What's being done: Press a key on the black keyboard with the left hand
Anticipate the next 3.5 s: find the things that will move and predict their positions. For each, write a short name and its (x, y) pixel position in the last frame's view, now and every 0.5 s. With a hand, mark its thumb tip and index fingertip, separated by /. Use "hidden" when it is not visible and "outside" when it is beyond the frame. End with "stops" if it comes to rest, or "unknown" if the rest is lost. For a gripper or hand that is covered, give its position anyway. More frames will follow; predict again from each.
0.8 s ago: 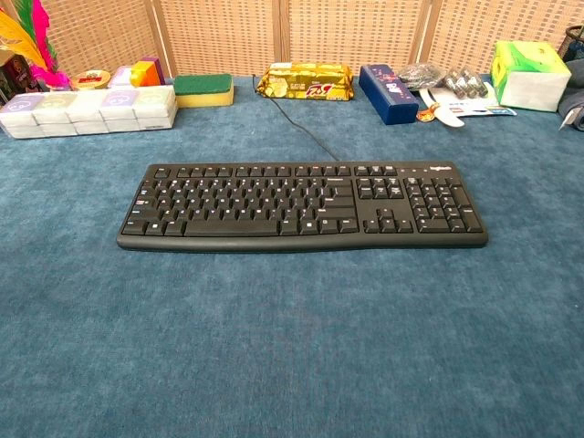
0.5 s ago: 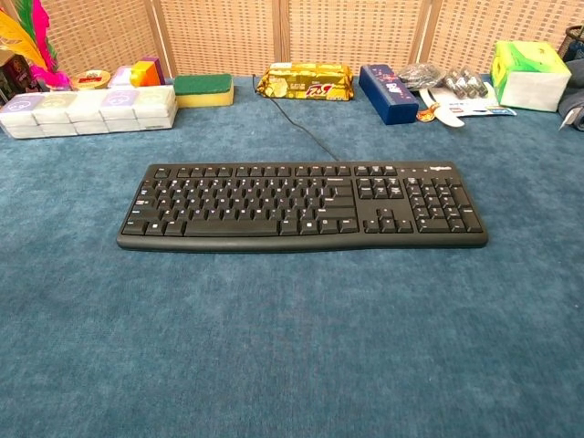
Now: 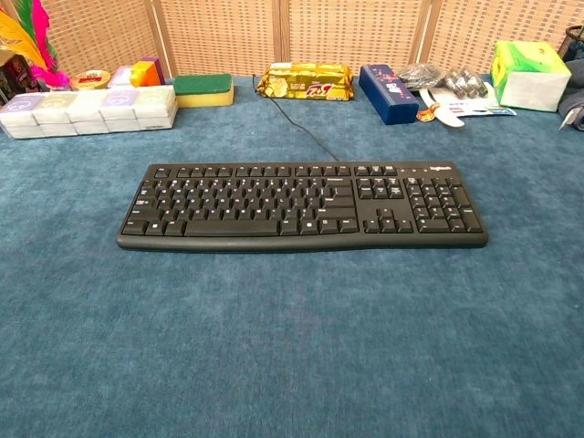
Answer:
left robot hand: outside (132, 104)/(128, 126) (192, 128)/(174, 149) (238, 149)/(210, 169) (234, 145)/(208, 166) (210, 109)/(191, 136) (120, 83)/(120, 115) outside

